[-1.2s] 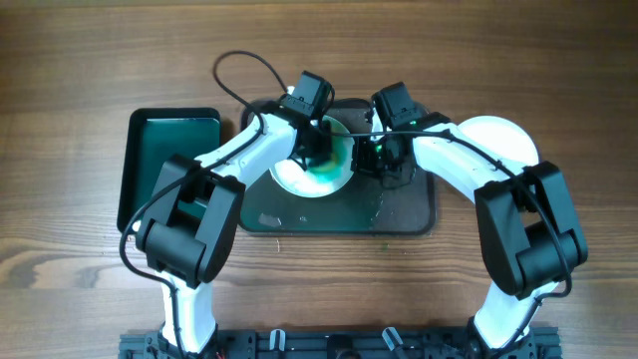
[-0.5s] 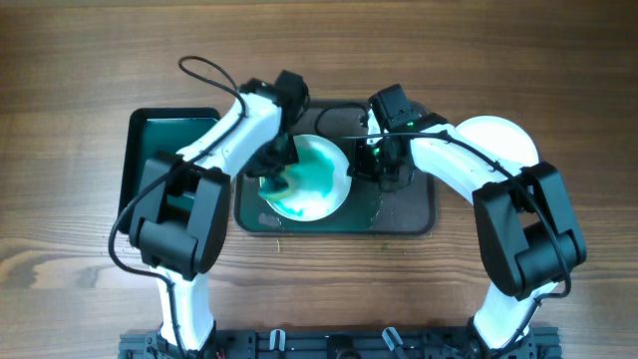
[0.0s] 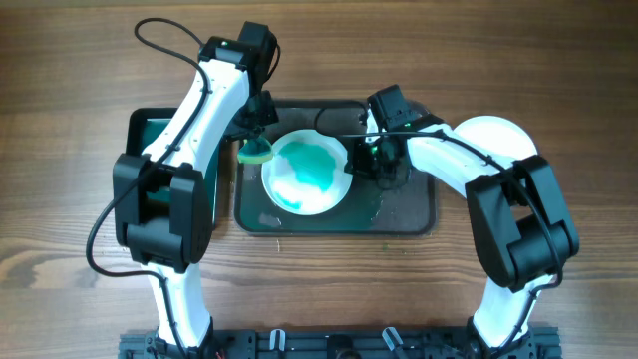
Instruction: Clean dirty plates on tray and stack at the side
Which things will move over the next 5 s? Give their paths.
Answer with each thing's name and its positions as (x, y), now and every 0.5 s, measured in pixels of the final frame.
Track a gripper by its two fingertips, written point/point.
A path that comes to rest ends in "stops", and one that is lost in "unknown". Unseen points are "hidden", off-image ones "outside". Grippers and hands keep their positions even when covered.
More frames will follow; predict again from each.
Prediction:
white plate with green smear: (307, 172) (362, 145) (375, 119) (394, 103) (435, 122) (467, 139) (484, 151) (491, 157) stops
green and yellow sponge: (255, 151) (272, 152) (275, 152) (277, 151) (277, 151) (257, 152) (205, 156) (187, 164) stops
robot's left gripper: (251, 136)/(252, 136) (270, 136)/(270, 136) (275, 136)/(275, 136) (275, 136)/(275, 136) (275, 136)/(275, 136) (276, 134)/(276, 134) (227, 129)/(227, 129) (154, 159)/(203, 154) (133, 107)/(192, 96) stops
robot's right gripper: (347, 171)/(348, 171) (411, 148)/(411, 148) (430, 129)/(430, 129) (421, 120)/(422, 120) (445, 135)/(445, 135) (551, 171)/(551, 171) (483, 145)/(507, 159) (421, 152)/(452, 157) (449, 176)/(504, 171) (456, 166)/(514, 154) (462, 173)/(527, 150)

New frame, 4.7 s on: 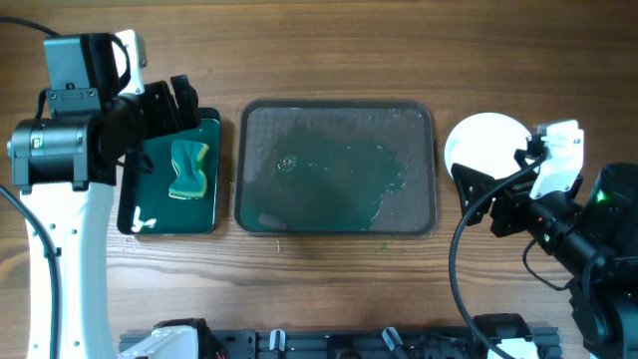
robot's left gripper: (133, 107)/(192, 96) (134, 107)/(193, 96) (134, 107)/(193, 96) (134, 107)/(193, 96) (119, 140)/(188, 142) (172, 187)/(228, 195) stops
robot's right gripper: (456, 167)/(514, 153) (463, 183)/(534, 155) (438, 191)/(494, 174) stops

